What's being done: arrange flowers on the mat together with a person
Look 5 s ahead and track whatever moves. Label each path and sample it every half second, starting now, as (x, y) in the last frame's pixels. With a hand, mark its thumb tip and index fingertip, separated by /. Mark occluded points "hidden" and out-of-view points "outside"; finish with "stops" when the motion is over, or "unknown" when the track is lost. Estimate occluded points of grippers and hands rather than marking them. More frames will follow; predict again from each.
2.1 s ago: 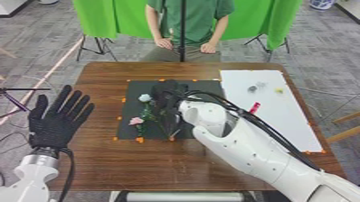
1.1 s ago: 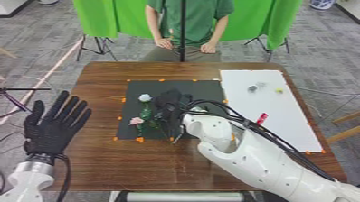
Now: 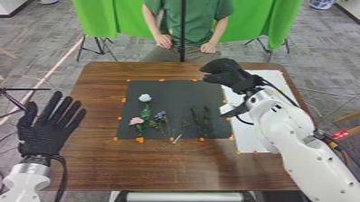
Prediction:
blue-grey flower: hidden (253, 89) (253, 89) (228, 99) (203, 110) (179, 121) stops
left robot hand: (32, 103)/(58, 93) (25, 103)/(53, 93) (24, 102)/(51, 91) (25, 102)/(52, 91) (27, 102)/(54, 92) (29, 103)/(55, 92) (32, 104)/(57, 93) (32, 104)/(58, 94) (37, 104)/(64, 94) (41, 105)/(68, 94) (42, 103)/(69, 93)
right robot hand: (204, 79)/(200, 70) (249, 89)/(245, 77) (269, 109)/(267, 90) (267, 108)/(265, 89) (265, 107)/(263, 87) (263, 105)/(261, 86) (265, 106)/(261, 87) (271, 96)/(270, 78) (275, 89)/(276, 75) (277, 91)/(276, 80) (276, 97)/(276, 89)
human hand on the left: (170, 39)/(169, 47) (143, 45)/(141, 52) (182, 68)/(186, 75) (181, 85)/(186, 90) (179, 101)/(186, 105) (178, 117)/(187, 120) (144, 30)/(150, 35) (157, 32)/(159, 38) (168, 42)/(168, 49) stops

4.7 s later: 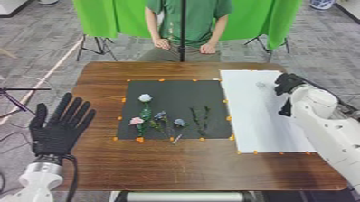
left robot hand: (42, 104)/(69, 94) (42, 103)/(69, 92) (40, 102)/(67, 92) (37, 103)/(64, 93) (36, 103)/(62, 93) (36, 103)/(62, 94) (28, 103)/(55, 92) (16, 100)/(44, 89) (16, 99)/(44, 87) (12, 97)/(41, 85) (10, 96)/(39, 84)
right robot hand: (277, 93)/(276, 83) (276, 100)/(277, 92) (247, 100)/(247, 93) (212, 99)/(210, 92) (198, 101)/(194, 95) (198, 106)/(194, 100) (198, 105)/(194, 99) (209, 97)/(207, 88) (239, 89)/(240, 74) (239, 94)/(242, 74) (236, 100)/(237, 79)
human hand on the left: (168, 42)/(169, 49) (168, 42)/(169, 49) (168, 42)/(169, 49) (168, 42)/(169, 49) (168, 42)/(169, 49) (168, 42)/(169, 49) (168, 42)/(169, 49) (166, 42)/(167, 49) (161, 43)/(161, 50) (185, 26)/(187, 33) (246, 57)/(254, 60)

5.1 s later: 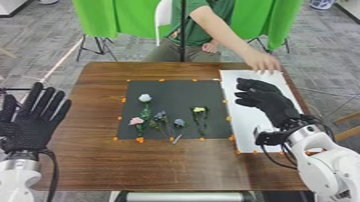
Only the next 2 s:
white daisy-like flower: hidden (231, 89) (217, 113) stops
human hand on the left: (262, 70)/(272, 72) (228, 86)/(235, 88) (209, 112)/(215, 116) (211, 108)/(216, 113) (216, 60)/(222, 61)

